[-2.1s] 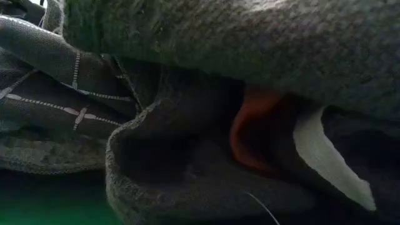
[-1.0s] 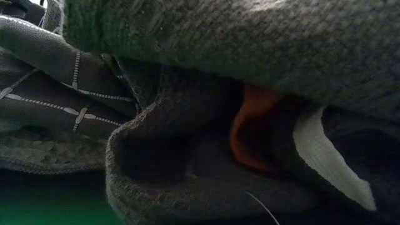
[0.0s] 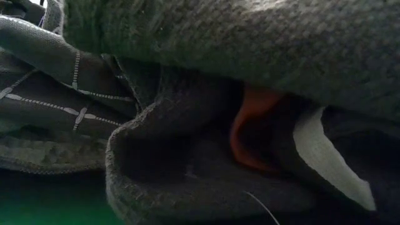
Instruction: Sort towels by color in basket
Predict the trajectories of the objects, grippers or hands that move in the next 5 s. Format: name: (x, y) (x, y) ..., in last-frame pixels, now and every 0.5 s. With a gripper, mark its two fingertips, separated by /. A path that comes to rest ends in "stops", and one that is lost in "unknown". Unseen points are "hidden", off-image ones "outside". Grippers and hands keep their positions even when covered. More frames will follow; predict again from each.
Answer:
orange towel: (255, 125) (255, 125) (255, 125) (255, 125) (255, 125) (255, 125) (255, 125) (255, 125) (258, 122) (265, 114) (272, 105)
robot's left gripper: (98, 66)/(98, 66) (98, 66)/(98, 66) (101, 57)/(100, 57) (105, 53)/(105, 53) (113, 45)/(113, 45) (127, 32)/(127, 32) (139, 34)/(138, 28) (139, 31)/(138, 25) (137, 37)/(136, 31) (137, 36)/(136, 30) (140, 28)/(139, 21)
robot's right gripper: (311, 66)/(307, 70) (311, 66)/(307, 70) (310, 64)/(307, 69) (311, 52)/(307, 61) (312, 45)/(307, 55) (264, 23)/(259, 35) outside/(237, 27) (235, 39)/(236, 58) (238, 64)/(238, 64) (236, 19)/(236, 19) outside

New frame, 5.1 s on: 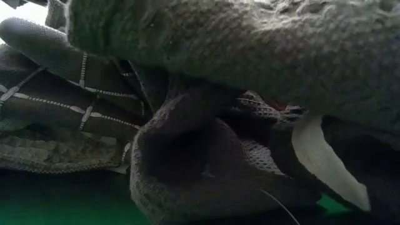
robot's left gripper: (141, 24)/(140, 17) (141, 24)/(140, 18) (141, 25)/(139, 19) (138, 34)/(136, 29) stops
robot's right gripper: outside outside outside (253, 5)/(253, 5) (271, 8)/(271, 8) (272, 3)/(272, 2) (251, 8)/(251, 8) (266, 28)/(266, 28) (285, 29)/(285, 29) (308, 32)/(308, 32) (279, 30)/(279, 30)

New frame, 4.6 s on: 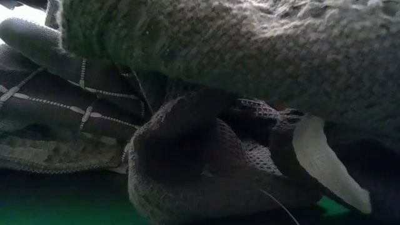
robot's right gripper: (309, 32)/(309, 32) (272, 32)/(272, 32) (257, 68)/(257, 68) (254, 97)/(254, 97) (252, 113)/(252, 113) (260, 114)/(260, 114) (260, 127)/(260, 127) (263, 136)/(263, 136) (259, 140)/(267, 141) (246, 112)/(259, 114) (239, 75)/(248, 77)

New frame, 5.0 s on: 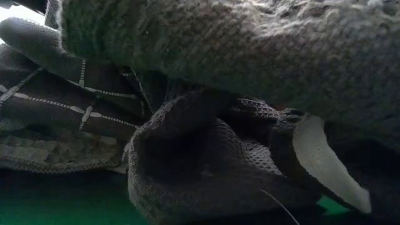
robot's right gripper: (239, 75)/(248, 77) outside/(222, 6) outside outside (215, 30)/(230, 29) (226, 53)/(228, 53) (237, 35)/(237, 35) (240, 9)/(240, 9) outside outside (212, 5)/(216, 21)

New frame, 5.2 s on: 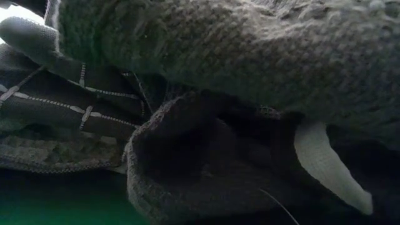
robot's left gripper: (133, 46)/(133, 40) (131, 48)/(132, 42) (132, 48)/(132, 42) (132, 48)/(132, 42) (132, 48)/(132, 43) (132, 48)/(132, 42) (132, 47)/(132, 42) (131, 49)/(131, 44) (131, 50)/(131, 45) (129, 53)/(129, 49) (129, 54)/(129, 49)
robot's right gripper: (209, 12)/(216, 25) (223, 65)/(227, 65) (245, 43)/(245, 43) (262, 7)/(262, 7) outside outside outside (258, 0)/(258, 0) (253, 27)/(253, 27) (245, 48)/(245, 48) (257, 62)/(257, 62)

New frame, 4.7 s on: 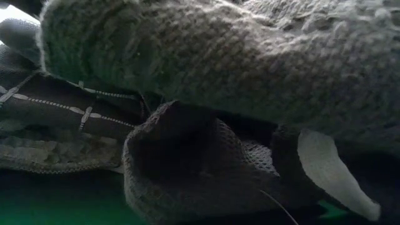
robot's left gripper: (129, 54)/(129, 49) (129, 54)/(129, 49) (130, 52)/(130, 47) (130, 53)/(131, 49) (130, 55)/(131, 50) (130, 55)/(131, 50) (130, 55)/(131, 50) (128, 57)/(129, 53) (128, 57)/(129, 53) (131, 53)/(131, 48) (149, 31)/(147, 22)
robot's right gripper: (248, 51)/(248, 51) (262, 75)/(262, 75) (262, 90)/(262, 90) (260, 121)/(261, 121) (255, 127)/(256, 127) (264, 139)/(264, 139) (268, 145)/(268, 145) (256, 135)/(265, 135) (252, 97)/(263, 99) (247, 12)/(253, 23) (244, 5)/(243, 18)

